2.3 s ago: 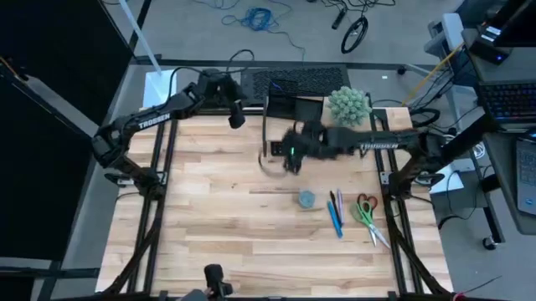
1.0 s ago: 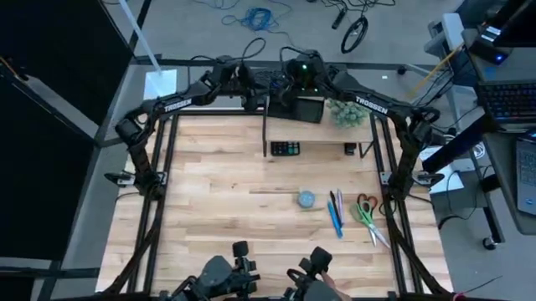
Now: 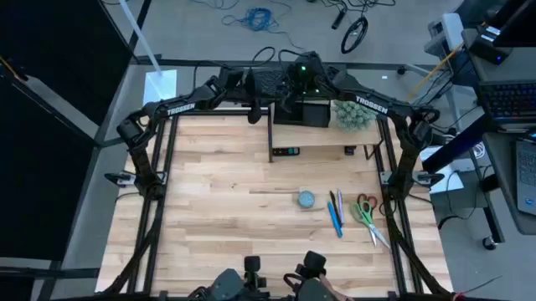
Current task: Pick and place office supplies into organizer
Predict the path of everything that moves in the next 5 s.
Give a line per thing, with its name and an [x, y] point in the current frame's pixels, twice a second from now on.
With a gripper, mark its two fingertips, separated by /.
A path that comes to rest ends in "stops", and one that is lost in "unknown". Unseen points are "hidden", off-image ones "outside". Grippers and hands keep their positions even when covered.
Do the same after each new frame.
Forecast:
purple pen: hidden hidden hidden hidden hidden [296, 89] [296, 118] [294, 146] [288, 162] [283, 178] [283, 181]
left gripper: [271, 96]/[271, 100] [271, 96]/[271, 100] [271, 97]/[271, 100] [272, 98]/[271, 101] [272, 98]/[271, 101] [268, 96]/[267, 103] [259, 98]/[257, 105] [253, 104]/[251, 111] [252, 113]/[251, 119] [252, 122]/[250, 128] [252, 123]/[250, 129]
right gripper: [281, 100]/[285, 94] [282, 99]/[284, 94] [282, 98]/[284, 94] [283, 97]/[285, 94] [286, 94]/[288, 91] [294, 90]/[295, 88] [295, 119]/[297, 116] [293, 148]/[295, 144] [288, 163]/[290, 160] [282, 179]/[285, 177] [280, 183]/[284, 178]

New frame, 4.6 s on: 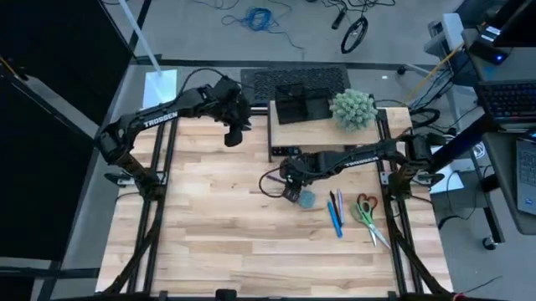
purple pen: [281, 181] [283, 181] [283, 181] [282, 181] [282, 181] [282, 181] [282, 181] [284, 179] [306, 189] [324, 211] [329, 219]
right gripper: [281, 182]/[284, 180] [280, 184]/[285, 177] [280, 184]/[286, 176] [278, 180]/[284, 171] [276, 179]/[281, 171] [275, 179]/[279, 174] [275, 178]/[277, 175] [278, 175]/[280, 173] [299, 175]/[302, 174] [317, 197]/[321, 196] [320, 201]/[327, 199]

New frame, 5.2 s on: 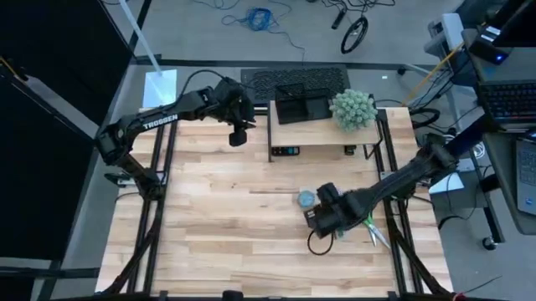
left gripper: [255, 122]/[255, 127] [252, 108]/[250, 115] [244, 95]/[243, 102] [240, 90]/[240, 97] [240, 90]/[240, 97] [246, 92]/[245, 98] [253, 95]/[251, 102] [256, 99]/[254, 106] stops
right gripper: [318, 197]/[327, 194] [295, 145]/[301, 139] [286, 110]/[292, 104] [284, 97]/[290, 92] [290, 98]/[296, 92] [299, 97]/[305, 91] [320, 97]/[325, 91] [343, 97]/[348, 90] [350, 110]/[355, 104] [340, 142]/[345, 137] [330, 175]/[336, 170]

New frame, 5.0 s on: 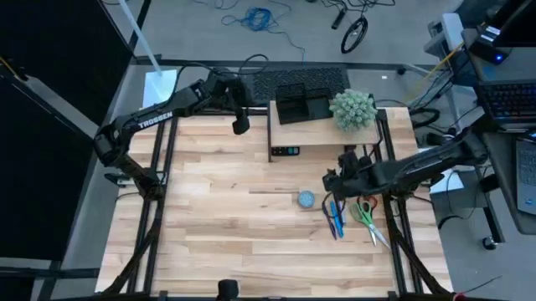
right gripper: [330, 175]/[336, 170] [329, 171]/[337, 166] [337, 167]/[344, 161] [342, 161]/[348, 156] [343, 156]/[351, 151] [344, 151]/[353, 148] [343, 151]/[351, 147] [340, 152]/[349, 148] [339, 150]/[349, 147] stops

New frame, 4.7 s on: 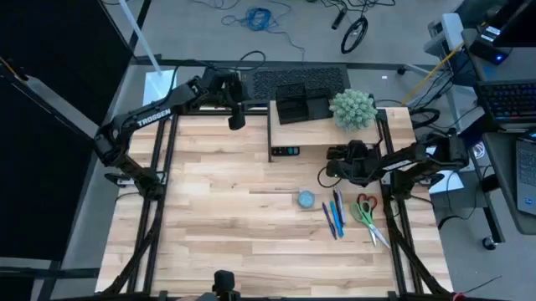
right gripper: [338, 148]/[348, 145] [340, 146]/[350, 143] [340, 148]/[350, 145] [340, 150]/[349, 147] [338, 150]/[347, 147] [341, 152]/[349, 150] [340, 160]/[355, 156] [341, 152]/[357, 149] [340, 150]/[355, 146] [339, 147]/[353, 144] [338, 145]/[351, 142]

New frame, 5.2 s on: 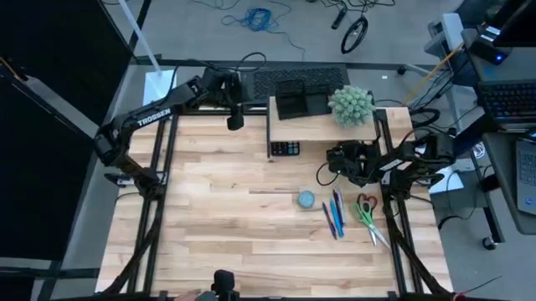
black stapler: [343, 136] [342, 136] [332, 140] [326, 155] [337, 165] [347, 177] [348, 182] stops
left gripper: [250, 99]/[248, 105] [250, 99]/[248, 105] [250, 99]/[249, 106] [253, 105]/[251, 111] [258, 117]/[256, 120] [260, 122]/[258, 125] [260, 123]/[259, 125] [260, 122]/[258, 125] [256, 118]/[254, 120] [252, 114]/[250, 116] [250, 110]/[249, 112]
right gripper: [338, 144]/[350, 141] [339, 145]/[349, 142] [331, 150]/[340, 146] [327, 166]/[336, 162] [336, 176]/[345, 172] [344, 187]/[353, 185] [343, 191]/[355, 189] [336, 190]/[351, 187] [314, 176]/[327, 172] [292, 162]/[304, 157] [286, 150]/[299, 146]

